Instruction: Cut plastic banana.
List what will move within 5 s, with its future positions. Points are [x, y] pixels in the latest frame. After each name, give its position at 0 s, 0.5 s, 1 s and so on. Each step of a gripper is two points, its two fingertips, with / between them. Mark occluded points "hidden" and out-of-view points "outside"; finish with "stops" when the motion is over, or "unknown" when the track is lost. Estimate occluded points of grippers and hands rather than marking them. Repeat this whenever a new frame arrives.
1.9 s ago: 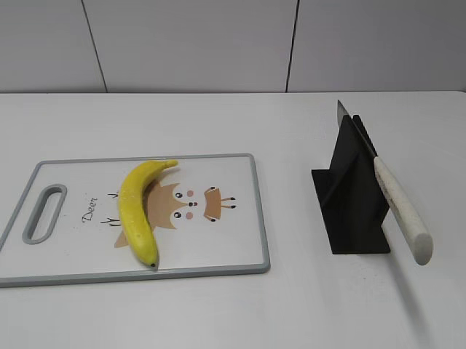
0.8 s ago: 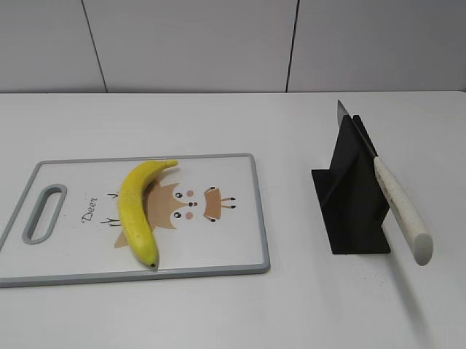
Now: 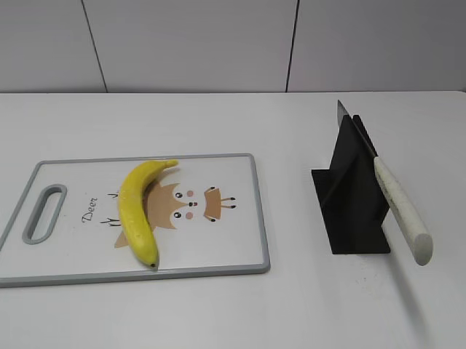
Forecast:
white-handled knife: [383, 178] [383, 178] [383, 178] [383, 178] [383, 178] [383, 178] [383, 178] [385, 178] [393, 169] [395, 156] [346, 121]
robot's right gripper: outside outside outside outside [408, 186]/[456, 175] [385, 212]/[430, 202] [374, 234]/[416, 226] [388, 233]/[405, 231] [393, 225]/[411, 223] [405, 195]/[423, 194] [403, 173]/[419, 169]

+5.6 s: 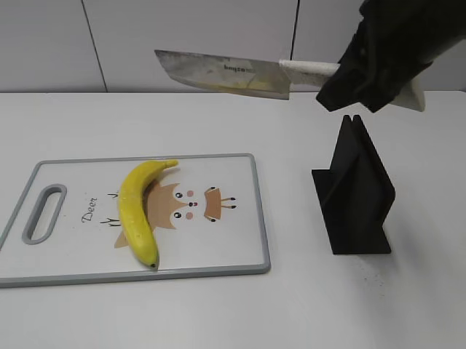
white-handled knife: [287, 79] [245, 96] [204, 114] [166, 134] [159, 138] [161, 140] [158, 139] [156, 140] [161, 162] [172, 171] [184, 188]
robot's left gripper: outside outside outside [73, 114]/[68, 155] [83, 136]/[77, 170] [81, 144]/[80, 153] [80, 149]/[79, 154] [78, 153]/[78, 156] [85, 177]/[85, 177] [99, 183]/[99, 183] [117, 202]/[117, 202]
robot's right gripper: [332, 101]/[339, 90] [302, 134]/[303, 122] [258, 117]/[259, 107] [218, 143]/[218, 133] [210, 143]/[210, 133] [212, 144]/[211, 134] [210, 144]/[209, 133] [208, 143]/[207, 132] [216, 168]/[215, 158] [228, 179]/[227, 169] [238, 205]/[237, 195]

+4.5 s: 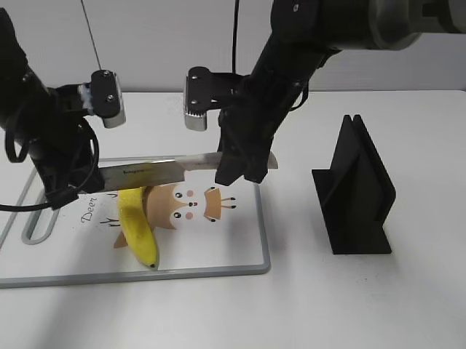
white-handled knife: [172, 170] [184, 188] [184, 188] [184, 188] [185, 185] [189, 172] [197, 131] [223, 98] [275, 66] [370, 83] [395, 130]
yellow plastic banana: [137, 211] [141, 209] [141, 209] [141, 208] [141, 207] [145, 204] stops
robot's left gripper: [99, 182]/[99, 182] [116, 202]/[116, 202] [119, 205]/[119, 205] [119, 206]/[119, 207] [120, 191]/[122, 212] [100, 111]/[109, 148] [43, 64]/[68, 100] outside/[28, 129] outside outside outside
robot's right gripper: [227, 178]/[227, 168] [237, 204]/[236, 195] [238, 205]/[237, 196] [237, 205]/[237, 196] [237, 201]/[237, 191] [239, 181]/[238, 172] [242, 143]/[244, 133] [245, 120]/[255, 116] [279, 82]/[294, 81] [378, 99]/[396, 96] [408, 147]/[427, 146]

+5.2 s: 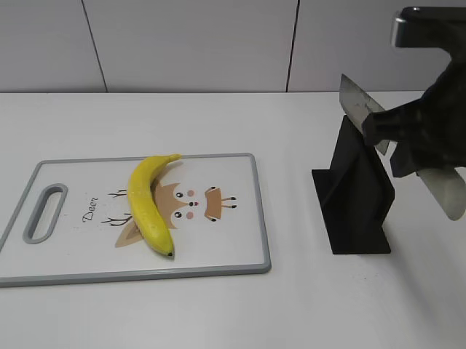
white-handled knife: [399, 145] [389, 156] [383, 135] [400, 141] [397, 143] [399, 136] [388, 153] [381, 161] [379, 165] stops
robot's right gripper: [404, 162]/[423, 162] [397, 183]/[414, 183] [382, 155]/[400, 157] [400, 161]/[418, 162] [388, 174]/[405, 174] [400, 160]/[417, 161] [387, 173]/[404, 173] [378, 184]/[394, 183] [362, 176]/[420, 174] [398, 168]/[454, 143] outside

